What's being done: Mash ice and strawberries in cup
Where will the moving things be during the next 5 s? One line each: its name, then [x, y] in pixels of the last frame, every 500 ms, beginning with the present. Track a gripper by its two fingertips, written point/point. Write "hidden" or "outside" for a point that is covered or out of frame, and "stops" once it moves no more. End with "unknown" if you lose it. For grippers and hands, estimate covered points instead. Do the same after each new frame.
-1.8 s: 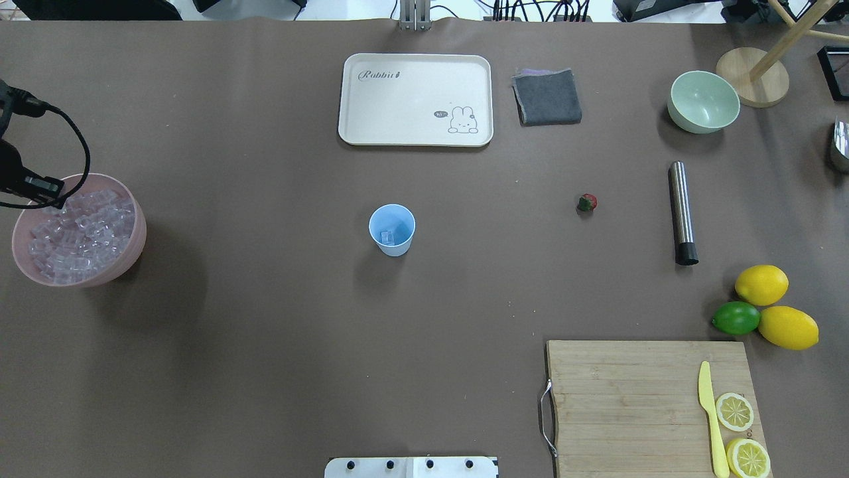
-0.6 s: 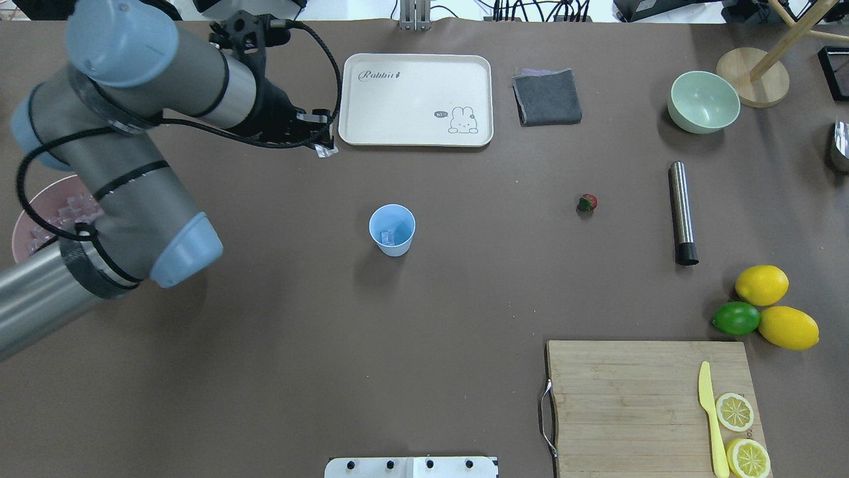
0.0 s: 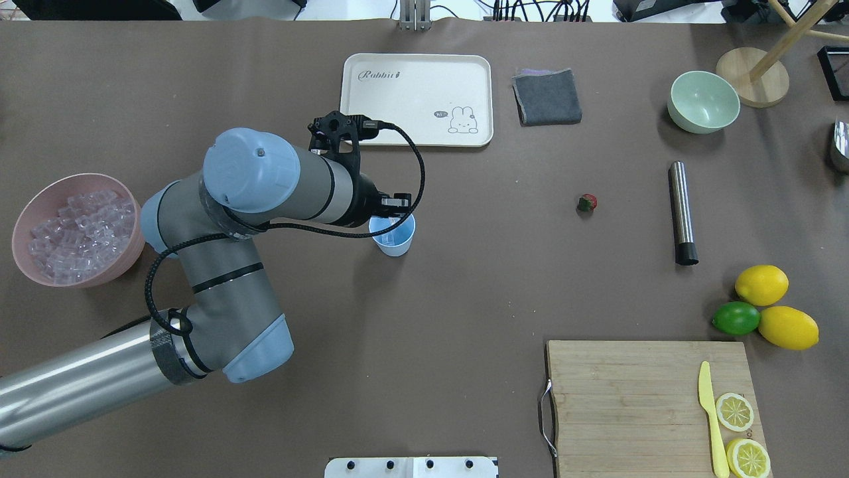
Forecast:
robot's left gripper: [388, 210]/[400, 211] [385, 221]/[397, 222] [376, 217]/[395, 218] [330, 183]/[379, 184] [176, 127]/[228, 139] [28, 152]/[83, 166] outside/[52, 178] [3, 210]/[58, 206] [11, 229]/[66, 225] [26, 248]/[80, 242] [39, 253]/[81, 248]

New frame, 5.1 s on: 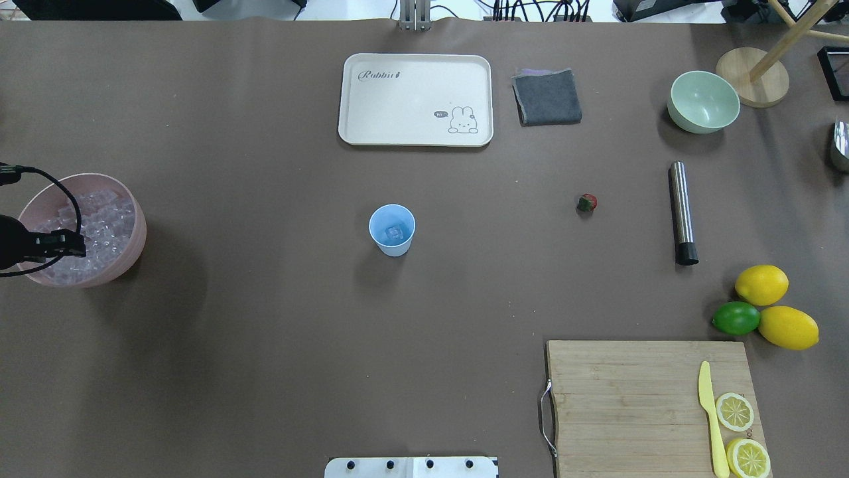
clear ice cube: [69, 262] [69, 262] [69, 262] [69, 262] [67, 263] [59, 248] [62, 207] [180, 133] [327, 180] [375, 209] [386, 222]
robot's left gripper: [41, 253]/[80, 249] [41, 256]/[79, 251] [44, 259]/[80, 255] [48, 261]/[81, 258] [57, 261]/[74, 259] [55, 251]/[72, 249] [42, 184]/[60, 183] [167, 124]/[184, 121] [333, 176]/[349, 172] [380, 226]/[396, 223] [382, 232]/[397, 229]

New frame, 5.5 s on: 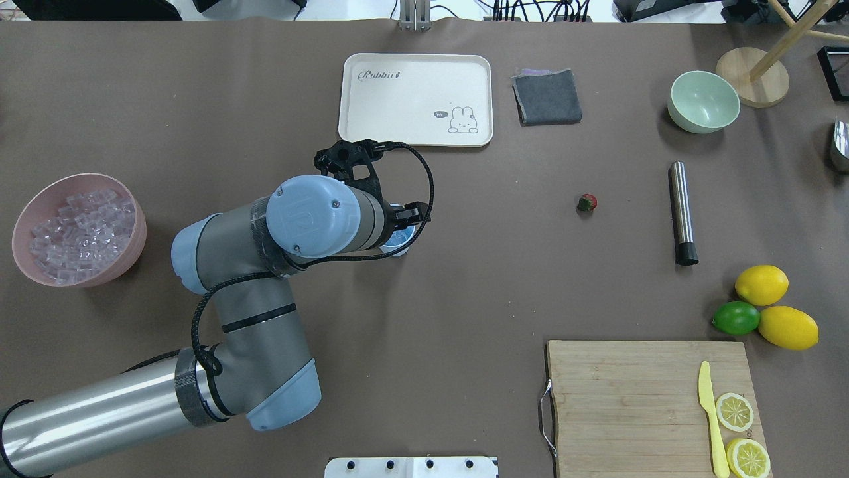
red strawberry: [586, 203] [586, 203] [586, 203] [586, 203] [586, 203] [586, 203] [586, 203] [585, 194] [583, 180] hidden hidden
robot's left gripper: [366, 228]/[409, 220] [340, 186]/[392, 175] [206, 86]/[265, 83] [22, 32]/[85, 43] outside/[4, 38] outside outside outside outside outside outside
robot's right gripper: outside outside [731, 115]/[781, 120] [624, 154]/[670, 155] [579, 190]/[623, 189] [560, 209]/[603, 206] [551, 207]/[592, 204] [560, 208]/[581, 206] [561, 185]/[577, 184] [492, 178]/[510, 177] [403, 213]/[421, 209]

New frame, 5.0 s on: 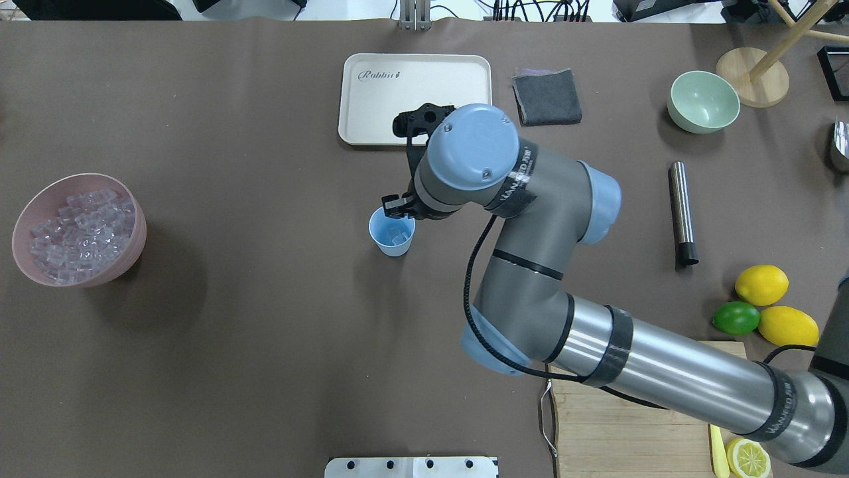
robot's right gripper: [407, 212]/[426, 209] [373, 210]/[392, 205] [374, 219]/[397, 214] [364, 217]/[415, 209] [478, 153]/[529, 152] [634, 146]/[684, 149] [654, 154]/[700, 159] [646, 167]/[689, 170] [631, 183]/[675, 185] [636, 189]/[679, 190] [642, 193]/[683, 195]

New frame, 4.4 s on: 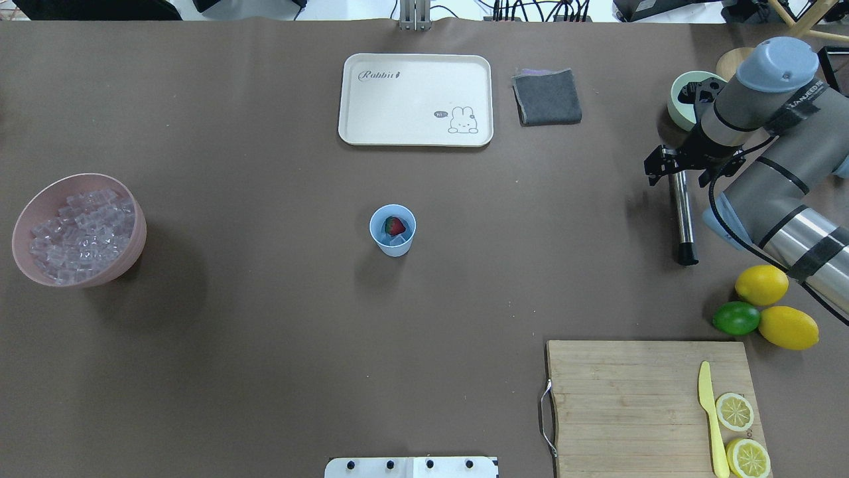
steel muddler with black tip: [683, 214] [683, 214] [683, 213] [675, 198] [660, 157] [611, 142] [538, 147] [468, 153] [423, 167] [415, 139] [393, 166]
robot's right gripper: [634, 188]/[677, 190] [641, 192]/[683, 194] [649, 195]/[670, 196] [642, 178]/[655, 179] [637, 126]/[650, 126] [594, 104]/[607, 101] [500, 125]/[511, 117] [438, 133]/[449, 123] [392, 145]/[404, 136] [403, 109]/[417, 102] [372, 147]/[388, 140]

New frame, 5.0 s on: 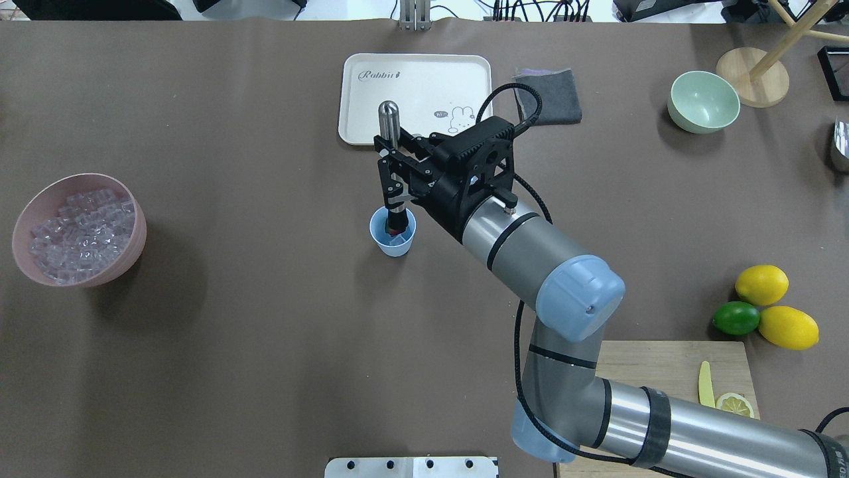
steel muddler with black tip: [393, 166] [390, 167] [387, 169] [385, 170] [385, 179] [386, 188] [376, 173] [368, 160] [378, 171] [388, 186] [388, 185]
robot's right gripper: [373, 146]/[389, 138] [366, 147]/[382, 139] [352, 140]/[368, 133] [363, 146]/[378, 139] [367, 159]/[382, 152] [365, 166]/[380, 159] [344, 150]/[360, 143] [343, 136]/[359, 129] [355, 147]/[371, 140] [368, 165]/[383, 158] [368, 167]/[383, 160]

